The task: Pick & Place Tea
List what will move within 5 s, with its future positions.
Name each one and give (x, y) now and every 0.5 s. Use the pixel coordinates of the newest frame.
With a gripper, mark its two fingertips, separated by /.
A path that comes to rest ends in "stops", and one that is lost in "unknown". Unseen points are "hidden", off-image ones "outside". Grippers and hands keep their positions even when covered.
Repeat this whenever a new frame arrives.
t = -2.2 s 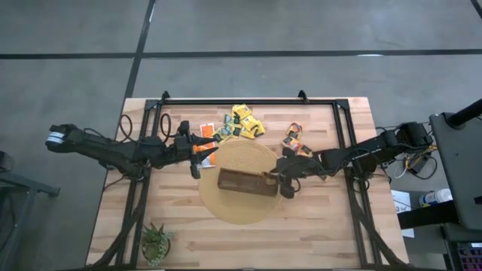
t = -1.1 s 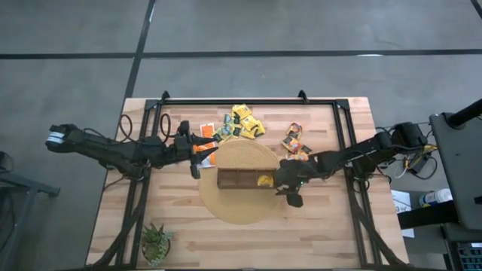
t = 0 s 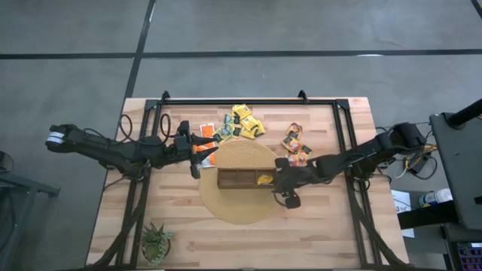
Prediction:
robot's right gripper: (271, 191)/(269, 185) (266, 185)/(265, 181) (264, 182)/(264, 181) (264, 168)/(264, 168) (266, 168)/(266, 168) (268, 161)/(268, 154) (266, 168)/(266, 159) (263, 169)/(263, 161) (261, 163)/(261, 162) (263, 165)/(263, 164) (264, 170)/(264, 170)

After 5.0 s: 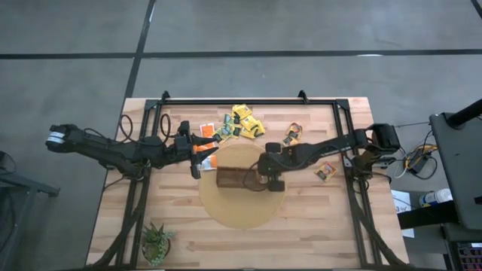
robot's right gripper: (264, 170)/(264, 170) (266, 167)/(266, 167) (264, 169)/(264, 169) (266, 167)/(266, 166) (266, 168)/(266, 166) (271, 167)/(272, 160) (293, 156)/(296, 149) (307, 149)/(313, 144) (304, 152)/(312, 147) (303, 154)/(306, 151) (306, 148)/(306, 148)

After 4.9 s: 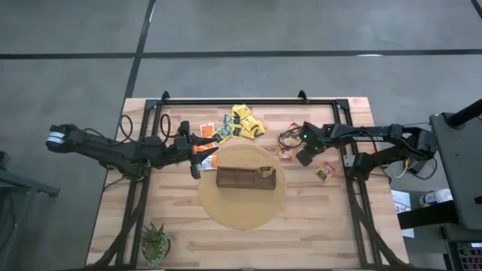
orange tea packet: (297, 146) (292, 150) (277, 164) (266, 173) (262, 175) hidden hidden hidden (265, 175) stops
robot's right gripper: (306, 150)/(306, 150) (296, 149)/(296, 149) (283, 159)/(283, 159) (268, 166)/(268, 166) (266, 166)/(266, 166) (266, 168)/(266, 164) (267, 170)/(267, 162) (277, 164)/(278, 157) (271, 171)/(271, 162) (284, 151)/(287, 144) (293, 129)/(298, 125)

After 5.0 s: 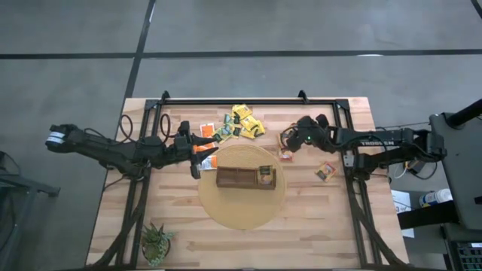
orange tea packet: (294, 131) (294, 131) hidden hidden (293, 135) (283, 141) (282, 141) (275, 143) (269, 145) stops
robot's left gripper: (216, 139)/(218, 146) (216, 139)/(218, 146) (216, 139)/(218, 146) (216, 139)/(218, 146) (216, 139)/(218, 146) (217, 139)/(218, 146) (229, 141)/(231, 148) (252, 145)/(255, 152) (263, 145)/(266, 152) (262, 140)/(266, 146) (264, 143)/(267, 150)
robot's right gripper: (293, 129)/(298, 125) (297, 130)/(303, 129) (294, 132)/(300, 130) (295, 133)/(296, 132) (292, 132)/(292, 132) (284, 143)/(284, 143) (286, 138)/(286, 138) (276, 140)/(276, 140) (274, 141)/(274, 141) stops

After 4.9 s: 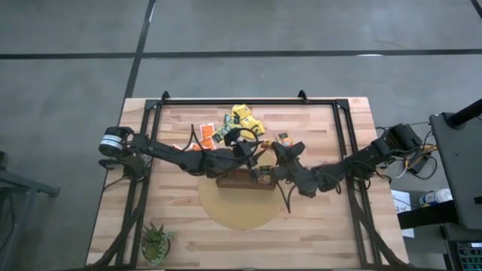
orange tea packet: (267, 145) (265, 147) (265, 148) (260, 145) (254, 141) (243, 146) (257, 150) (263, 152) (264, 153) stops
robot's left gripper: (263, 142)/(267, 149) (264, 143)/(267, 148) (266, 146)/(266, 147) (265, 145)/(265, 145) (253, 139)/(254, 140) (239, 144)/(239, 145) (256, 150)/(256, 151) (258, 151)/(258, 152) (261, 153)/(262, 153) (262, 151)/(263, 155) (258, 141)/(262, 151)
robot's right gripper: (273, 143)/(273, 143) (270, 145)/(270, 145) (270, 145)/(270, 145) (270, 146)/(275, 140) (277, 154)/(284, 142) (282, 152)/(285, 139) (270, 155)/(273, 143) (268, 158)/(269, 147) (264, 157)/(264, 153) (264, 155)/(264, 155) (267, 152)/(267, 151)

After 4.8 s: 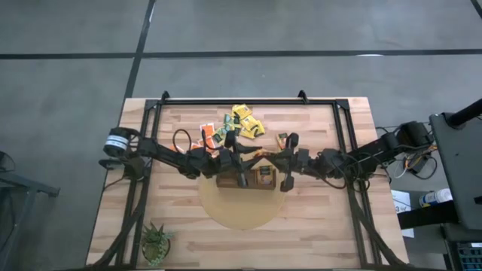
orange tea packet: (264, 154) (272, 149) (267, 167) (263, 174) (261, 177) (261, 177) (261, 177) hidden hidden (265, 174) (265, 174)
robot's left gripper: (261, 147)/(263, 155) (254, 140)/(258, 151) (246, 141)/(249, 152) (241, 150)/(242, 162) stops
robot's right gripper: (264, 155)/(264, 155) (273, 150)/(273, 150) (272, 166)/(272, 166) (268, 174)/(268, 174) (268, 180)/(268, 180) (268, 180)/(268, 180) (268, 181)/(268, 178) (267, 180)/(267, 174) (268, 166)/(268, 161) (286, 161)/(287, 157) (306, 161)/(308, 158)

